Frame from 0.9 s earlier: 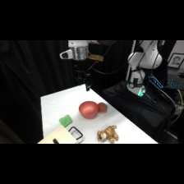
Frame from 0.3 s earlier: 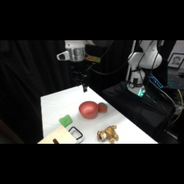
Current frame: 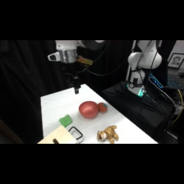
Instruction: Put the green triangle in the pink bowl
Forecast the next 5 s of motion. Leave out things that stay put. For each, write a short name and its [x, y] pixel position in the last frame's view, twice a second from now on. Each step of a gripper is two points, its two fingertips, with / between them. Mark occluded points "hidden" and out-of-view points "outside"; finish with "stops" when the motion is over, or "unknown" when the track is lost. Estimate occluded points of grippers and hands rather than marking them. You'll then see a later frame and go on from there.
green soft toy: [66, 121] [66, 121] [66, 121] [66, 121] [66, 121] [66, 121] [66, 121] [65, 121] [65, 120] [65, 116] [69, 108]
gripper: [72, 87]/[77, 93] [62, 91]/[67, 98] [58, 96]/[62, 103] [59, 103]/[62, 110] [59, 108]/[63, 116] [62, 113]/[65, 120] [64, 116]/[67, 124] [64, 119]/[66, 122] [65, 120]/[65, 121] [64, 116]/[64, 117] [68, 108]/[69, 109]

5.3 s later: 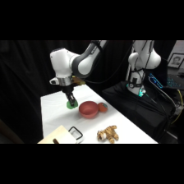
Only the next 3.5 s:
green soft toy: [72, 104] [80, 103] [86, 104] [89, 105] [89, 108] [88, 111] stops
gripper: [72, 105]/[72, 106] [79, 102]/[80, 103] [86, 104]/[87, 105] [89, 105]/[90, 106] [88, 106]/[90, 108] [86, 102]/[90, 108] [85, 99]/[90, 104] [85, 91]/[90, 96]

